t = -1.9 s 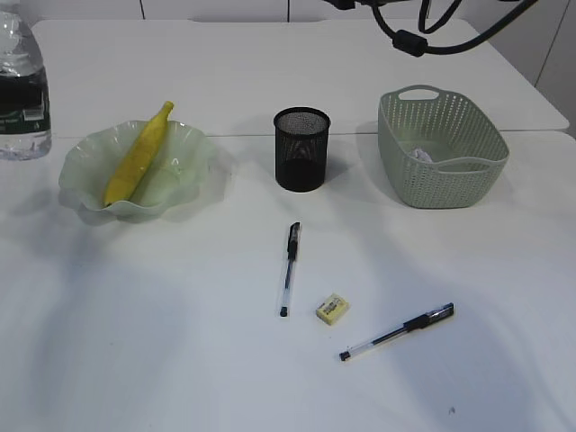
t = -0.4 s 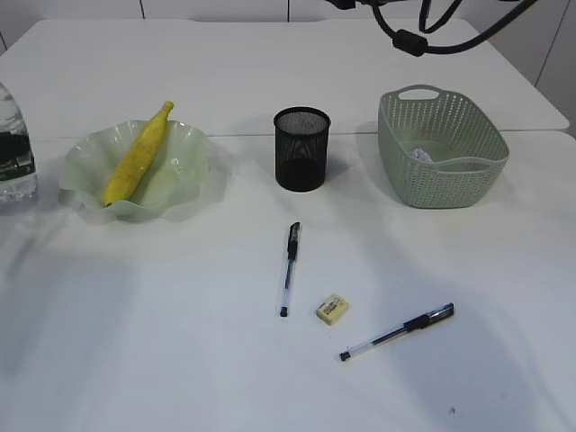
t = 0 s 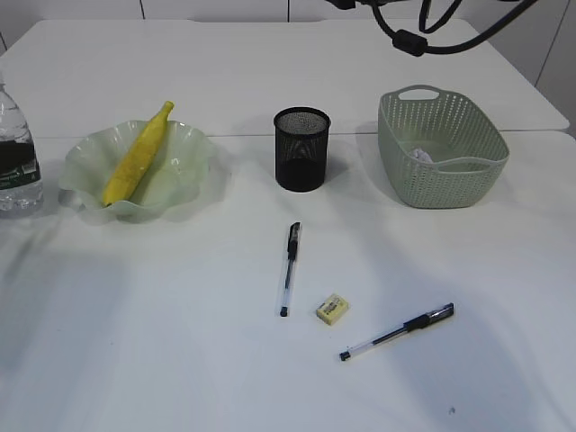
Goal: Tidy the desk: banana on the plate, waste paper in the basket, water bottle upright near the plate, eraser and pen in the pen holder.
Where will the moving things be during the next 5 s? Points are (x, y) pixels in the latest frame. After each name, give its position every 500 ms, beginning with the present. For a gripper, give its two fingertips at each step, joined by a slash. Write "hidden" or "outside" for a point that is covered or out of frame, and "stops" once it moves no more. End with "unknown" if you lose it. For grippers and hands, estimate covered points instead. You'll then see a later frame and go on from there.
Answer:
clear water bottle with green label: (13, 149) (20, 153) (23, 155) (20, 151) stops
robot's left gripper: (21, 147)/(36, 154) (34, 155)/(48, 167) (38, 160)/(52, 172) (32, 157)/(47, 169) (32, 157)/(47, 169) (32, 157)/(47, 169) (31, 157)/(47, 169) (30, 157)/(48, 170) (27, 158)/(47, 173) (26, 164)/(47, 180) (30, 159)/(52, 177)

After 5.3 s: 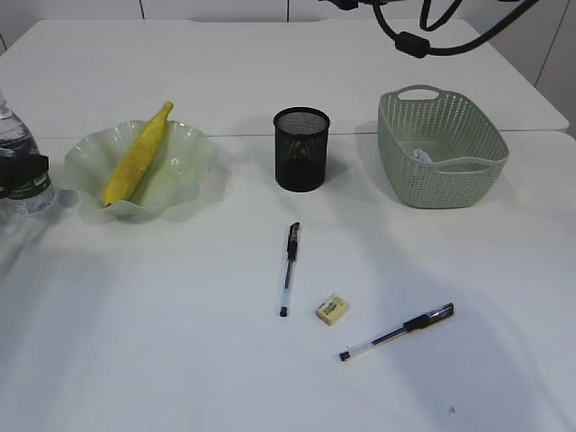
robot's left gripper: (29, 150)/(51, 166) (24, 122)/(44, 137) (10, 87)/(32, 105) outside/(10, 59) outside outside stops
robot's right gripper: outside outside outside outside outside outside outside outside outside (422, 66)/(440, 63) (431, 74)/(450, 71)

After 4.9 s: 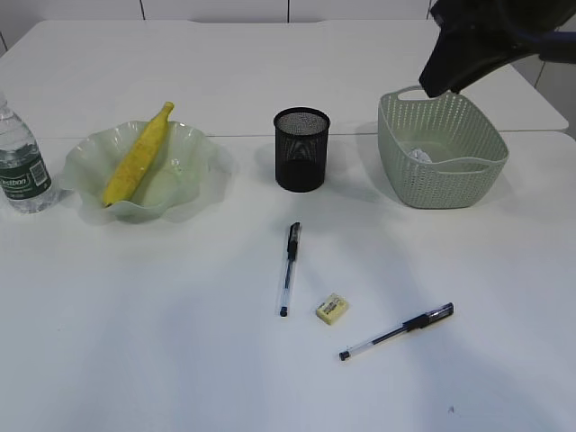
robot's right gripper: (426, 84)/(445, 81) (406, 127)/(422, 120) (379, 208)/(393, 200) (356, 260)/(370, 253) (343, 289)/(363, 272) (334, 312)/(354, 292) (316, 288)/(336, 267) (316, 307)/(338, 288) (315, 307)/(337, 289) (315, 312)/(338, 295) (314, 312)/(338, 295)

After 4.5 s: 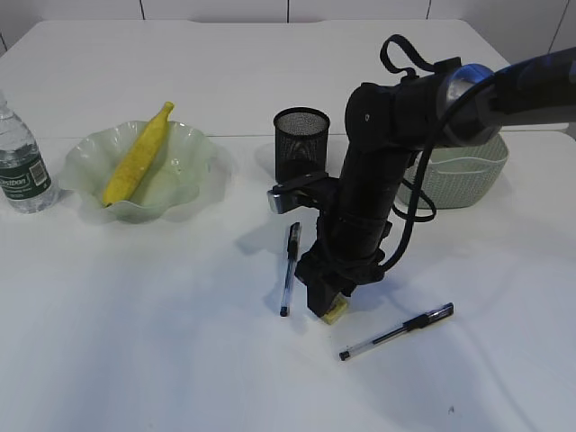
small yellow eraser: (332, 309) (332, 309) (332, 309) (332, 309) (333, 309) (336, 309) (343, 306) (345, 304) (347, 303) (354, 300) (356, 297)
robot's right gripper: (315, 312)/(338, 295) (314, 312)/(338, 295) (314, 311)/(338, 295) (314, 311)/(338, 295) (315, 315)/(339, 298) (320, 316)/(344, 299) (329, 314)/(351, 295) (329, 314)/(351, 295) (331, 312)/(352, 293) (341, 310)/(360, 290) (344, 307)/(359, 292)

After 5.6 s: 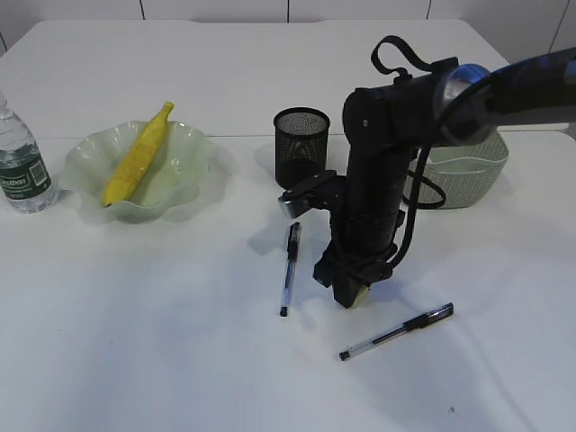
robot's right gripper: (342, 301)/(356, 287) (321, 247)/(336, 235) (283, 142)/(300, 131) (284, 87)/(303, 79) (304, 84)/(323, 80) (301, 109)/(319, 105) (301, 113)/(318, 109) (300, 106)/(318, 102) (298, 109)/(319, 104) (304, 107)/(326, 104) (318, 81)/(341, 79)

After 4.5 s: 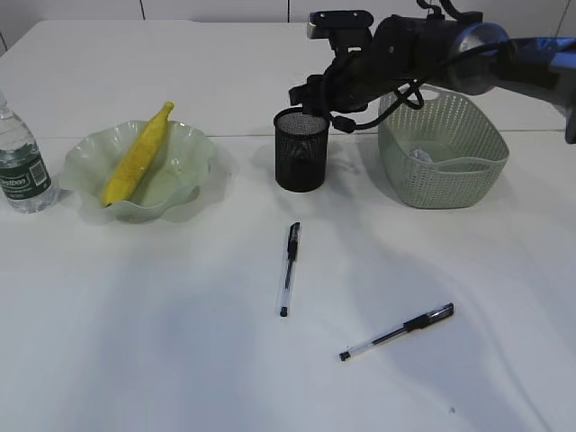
robot's right gripper: (304, 108)/(326, 105) (319, 79)/(341, 77) (317, 78)/(341, 79) (314, 101)/(337, 104) (290, 92)/(312, 101) (281, 87)/(303, 98) (300, 106)/(324, 113) (272, 146)/(297, 152) (278, 180)/(302, 185) (275, 207)/(299, 211) (276, 217)/(300, 221)

